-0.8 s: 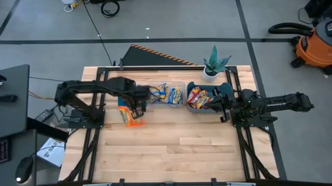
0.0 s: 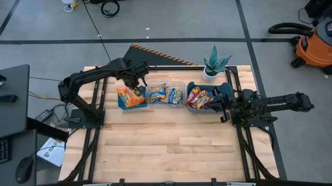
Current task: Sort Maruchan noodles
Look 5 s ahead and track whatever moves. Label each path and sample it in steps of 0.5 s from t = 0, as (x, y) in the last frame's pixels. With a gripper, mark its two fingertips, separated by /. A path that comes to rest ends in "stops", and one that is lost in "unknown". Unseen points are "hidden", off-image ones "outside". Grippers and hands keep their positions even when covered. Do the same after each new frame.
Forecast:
robot's left gripper: (135, 86)/(135, 86) (139, 89)/(139, 90) (137, 86)/(139, 91) (128, 88)/(130, 93) (128, 88)/(130, 92) (137, 86)/(139, 90) (141, 99)/(142, 103) (138, 99)/(139, 104) (133, 104)/(133, 109) stops
robot's right gripper: (205, 105)/(205, 104) (205, 105)/(205, 104) (205, 105)/(205, 105) (206, 108)/(205, 107) (206, 108)/(206, 108) (208, 109)/(208, 109) (210, 101)/(210, 101) (211, 95)/(211, 94) stops

